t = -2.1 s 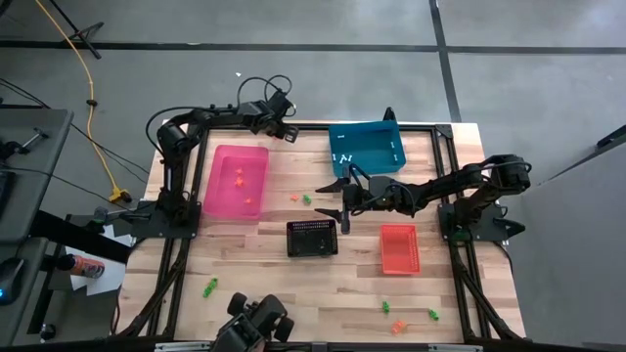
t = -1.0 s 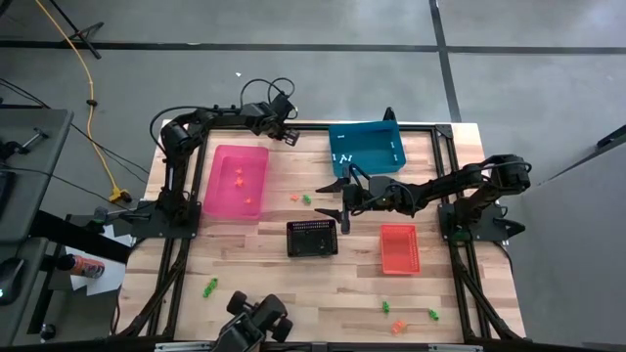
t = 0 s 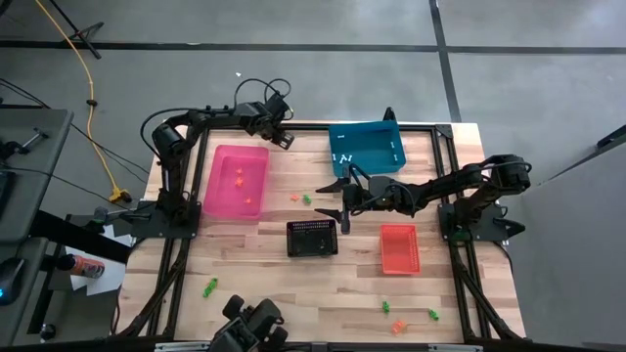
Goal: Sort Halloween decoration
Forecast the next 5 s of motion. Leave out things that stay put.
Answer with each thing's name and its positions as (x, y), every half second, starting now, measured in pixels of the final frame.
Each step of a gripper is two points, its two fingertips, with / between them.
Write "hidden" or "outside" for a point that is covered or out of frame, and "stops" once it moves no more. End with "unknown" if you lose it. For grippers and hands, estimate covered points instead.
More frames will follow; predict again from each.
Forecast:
orange toy screw: hidden hidden hidden hidden hidden hidden (282, 195) (281, 197) (271, 197) (255, 194) hidden
robot's left gripper: (272, 135)/(277, 138) (272, 138)/(277, 141) (265, 132)/(270, 135) (263, 140)/(268, 143) (271, 137)/(272, 137) (278, 130)/(278, 130) (289, 186)/(289, 186) (284, 199)/(284, 199) (282, 193)/(283, 193) (252, 177)/(254, 180) (267, 186)/(270, 193)

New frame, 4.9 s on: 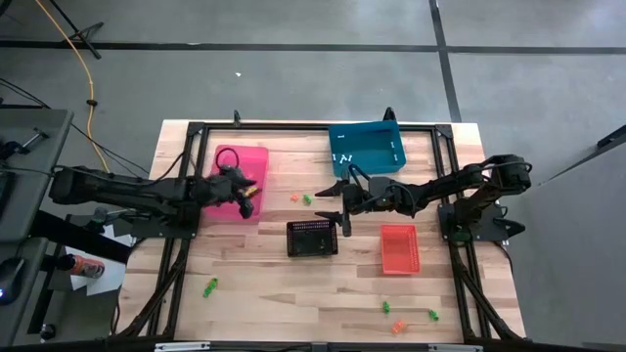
green toy screw: (385, 307) (385, 307) hidden hidden hidden hidden hidden hidden hidden (331, 233) (336, 205)
robot's left gripper: (256, 183)/(260, 189) (274, 195)/(274, 204) (274, 193)/(274, 202) stops
robot's right gripper: (315, 213)/(315, 196) (328, 229)/(327, 212) (370, 299)/(378, 285) (387, 324)/(397, 309) (380, 318)/(391, 305) (380, 318)/(390, 305) (379, 316)/(389, 304) (388, 306)/(389, 305) (361, 293)/(361, 293) (332, 235)/(332, 235) (343, 193)/(343, 193)

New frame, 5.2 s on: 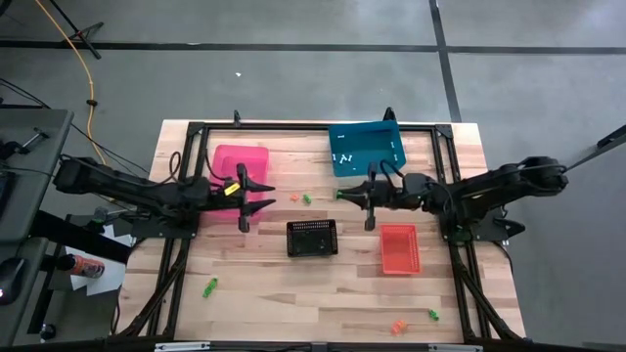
green toy screw: (338, 195) (339, 197) (339, 204) (354, 228) hidden hidden hidden (391, 241) stops
robot's right gripper: (339, 192)/(339, 192) (338, 194)/(338, 193) (338, 199)/(338, 199) (360, 233)/(360, 233) (392, 250)/(392, 250) (395, 256)/(400, 248) (404, 304)/(413, 299) (431, 320)/(442, 313) (429, 319)/(440, 312) (435, 314)/(436, 313) (418, 319)/(418, 318)

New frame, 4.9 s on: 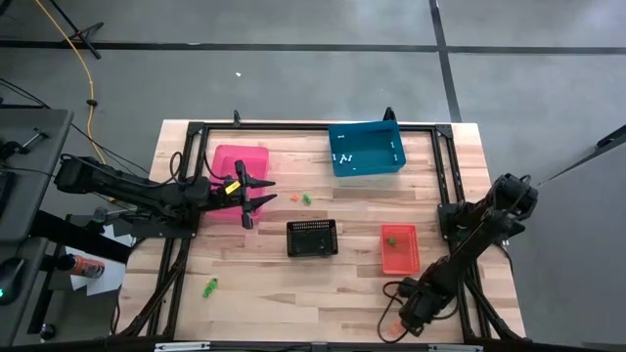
robot's right gripper: (428, 319)/(428, 319) (379, 286)/(379, 285) (390, 256)/(390, 256) (396, 244)/(396, 244) (394, 243)/(399, 238) (387, 273)/(395, 267) (407, 332)/(420, 328) (401, 324)/(414, 320) (401, 325)/(413, 322) (407, 319)/(418, 316) (411, 305)/(421, 300)

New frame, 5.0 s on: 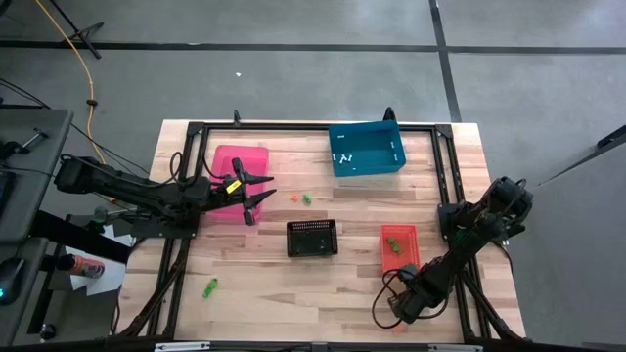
orange toy screw: (400, 324) (400, 324) (400, 324) (400, 324) (400, 324) (400, 324) (400, 324) (400, 324) (383, 299) (356, 259) (328, 219)
robot's right gripper: (411, 305)/(421, 300) (406, 293)/(411, 291) (419, 295)/(419, 295) (413, 289)/(413, 289) (405, 304)/(413, 298) (408, 306)/(417, 298) (408, 304)/(416, 296) (412, 302)/(414, 300) (415, 299)/(415, 299) (383, 289)/(383, 289) (338, 217)/(338, 217)

